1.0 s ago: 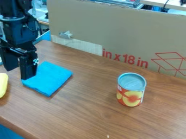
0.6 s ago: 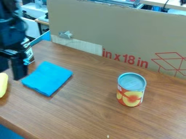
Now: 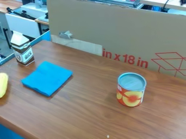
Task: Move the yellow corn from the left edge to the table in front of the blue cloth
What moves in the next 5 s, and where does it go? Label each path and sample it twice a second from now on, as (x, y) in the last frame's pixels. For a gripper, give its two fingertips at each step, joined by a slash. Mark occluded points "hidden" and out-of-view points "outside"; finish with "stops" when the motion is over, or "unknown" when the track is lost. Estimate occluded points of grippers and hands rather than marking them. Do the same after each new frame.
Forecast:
yellow corn: (1, 85) (1, 85) (1, 85) (14, 81) (26, 76) (39, 72) (51, 88) (52, 101) (51, 105) (51, 108) (51, 110)
black robot gripper: outside (0, 73)/(5, 80) (0, 80)/(8, 85) (11, 77)/(22, 83) (22, 74)/(35, 81) (33, 72)/(49, 79) (46, 90)/(62, 96) (45, 104)/(61, 109) (42, 104)/(60, 109) (40, 103)/(60, 108) (36, 94)/(55, 99)

